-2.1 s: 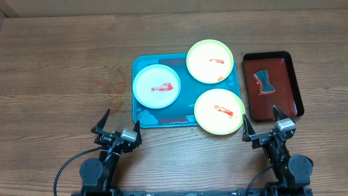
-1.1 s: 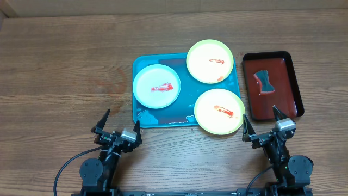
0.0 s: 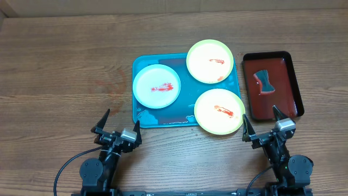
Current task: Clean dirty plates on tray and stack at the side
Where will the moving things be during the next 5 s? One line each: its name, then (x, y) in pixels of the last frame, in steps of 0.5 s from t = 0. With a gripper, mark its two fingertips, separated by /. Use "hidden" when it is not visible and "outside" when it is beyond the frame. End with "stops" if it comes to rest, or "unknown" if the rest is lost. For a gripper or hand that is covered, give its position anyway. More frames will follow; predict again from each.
light blue plate: (157, 86) (157, 86) (157, 86) (157, 86) (157, 86) (157, 86) (157, 86) (157, 86) (159, 84) (162, 83) (164, 83)
robot's left gripper: (110, 110)/(137, 121) (110, 110)/(137, 121) (117, 110)/(143, 124) (120, 103)/(146, 121) (123, 74)/(147, 88) (133, 73)/(151, 74) (131, 95)/(143, 90) (136, 98)/(145, 93) (137, 97)/(146, 93) (139, 90)/(139, 90) (142, 87)/(143, 87)
robot's right gripper: (243, 115)/(272, 107) (243, 115)/(272, 107) (243, 115)/(271, 108) (248, 108)/(277, 100) (247, 85)/(276, 84) (238, 82)/(261, 84) (238, 82)/(260, 85) (239, 82)/(259, 85) (238, 82)/(259, 85) (244, 83)/(265, 86) (258, 73)/(279, 74)

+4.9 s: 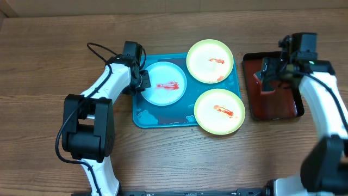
light blue plate: (164, 83) (166, 83) (166, 83) (169, 84) (172, 86) stops
pink and green sponge: (264, 82) (264, 82) (264, 81) (251, 74) (198, 66) (183, 88) (174, 88) (166, 93) (183, 89) (176, 81) (163, 96)
robot's left gripper: (141, 88)/(142, 88) (143, 87)/(143, 87) (143, 87)/(144, 87) (146, 88)/(146, 88) (150, 89)/(150, 89) stops
robot's right gripper: (260, 72)/(282, 73) (258, 86)/(270, 85) (263, 89)/(263, 89) (265, 74)/(265, 74) (195, 71)/(195, 71) (187, 90)/(187, 90) (170, 89)/(170, 89) (164, 99)/(164, 99) (186, 90)/(186, 90) (172, 81)/(172, 81) (163, 102)/(163, 102)

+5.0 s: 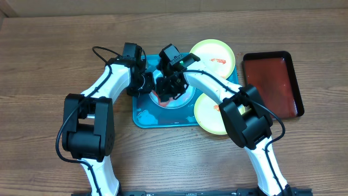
light blue plate: (172, 87) (175, 87) (175, 86) (173, 87) (172, 86) (166, 81) (159, 70) (157, 60) (157, 58) (161, 66) (147, 77)
pink and green sponge: (163, 95) (177, 91) (179, 81) (167, 88) (178, 83) (215, 52) (246, 41) (250, 41) stops
robot's left gripper: (150, 91)/(150, 91) (153, 91)/(153, 91) (152, 92)/(152, 92) (151, 92)/(151, 92) (150, 89)/(150, 89) (142, 80)/(142, 80) (140, 66)/(140, 66) (146, 54)/(146, 54) (144, 53)/(144, 53) (157, 70)/(158, 70) (112, 71)/(112, 71)
robot's right gripper: (162, 100)/(162, 100) (187, 95)/(187, 95) (183, 77)/(183, 77) (163, 101)/(163, 101) (176, 97)/(176, 97) (223, 45)/(223, 45) (250, 45)/(250, 45) stops

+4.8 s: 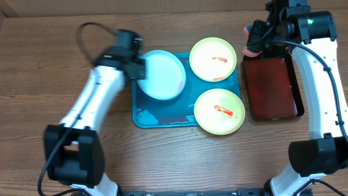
light blue plate: (162, 75) (126, 81) (91, 87) stops
yellow plate: (213, 59) (213, 59) (213, 59) (213, 59) (213, 59) (213, 59) (208, 62) (195, 68) (182, 75) (174, 78) (173, 79)
pink and green sponge: (251, 41) (251, 41) (251, 41) (251, 41) (251, 41) (251, 41) (244, 44) (224, 51) (205, 58) (190, 65) (182, 71)
robot's left gripper: (137, 71)/(137, 71) (81, 80)/(81, 80) (74, 104)/(74, 103) (77, 100)/(84, 93) (147, 59)/(162, 59) (181, 56)/(199, 58) (186, 62)/(195, 62) (189, 62)/(189, 62) (153, 79)/(153, 79) stops
robot's right gripper: (251, 45)/(251, 45) (251, 45)/(251, 45) (251, 45)/(251, 45) (251, 45)/(251, 45) (251, 45)/(251, 45) (251, 45)/(251, 45) (251, 45)/(251, 45) (251, 45)/(251, 45) (221, 55)/(221, 55) (191, 72)/(191, 72) (191, 80)/(191, 80)

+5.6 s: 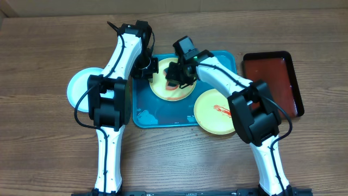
yellow plate: (173, 79) (173, 79) (173, 77) (173, 77) (173, 77) (173, 77) (173, 77) (172, 75) (164, 69) (155, 65) (156, 60)
pink and green sponge: (172, 79) (183, 85) (184, 73) (173, 85) (185, 78) (176, 76) (176, 83) (211, 53) (250, 42) (262, 43) (263, 43)
robot's left gripper: (152, 81)/(152, 81) (152, 81)/(152, 81) (152, 80)/(152, 80) (152, 80)/(153, 80) (153, 80)/(153, 80) (153, 79)/(153, 79) (152, 79)/(153, 79) (152, 77)/(152, 77) (141, 66)/(141, 66) (130, 63)/(130, 63) (132, 68)/(132, 68)
robot's right gripper: (171, 83)/(171, 83) (186, 89)/(186, 89) (185, 73)/(185, 73) (170, 89)/(170, 89) (194, 82)/(194, 82) (176, 77)/(176, 77) (173, 91)/(173, 91) (210, 52)/(210, 52) (255, 46)/(255, 46) (261, 47)/(261, 47) (262, 47)/(262, 47)

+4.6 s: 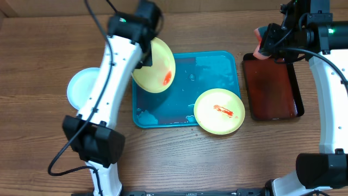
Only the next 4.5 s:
yellow plate: (153, 65) (157, 59) (161, 53) (163, 54) (169, 70) (151, 75) (117, 79) (91, 85) (91, 91) (89, 91)
robot's left gripper: (130, 65)/(130, 65) (133, 67)/(133, 67) (146, 56)/(146, 56) (149, 54)/(149, 54) (149, 65)/(149, 65) (114, 68)/(114, 68) (73, 90)/(73, 90) (73, 100)/(73, 100) (72, 104)/(80, 99) (118, 70)/(129, 67)

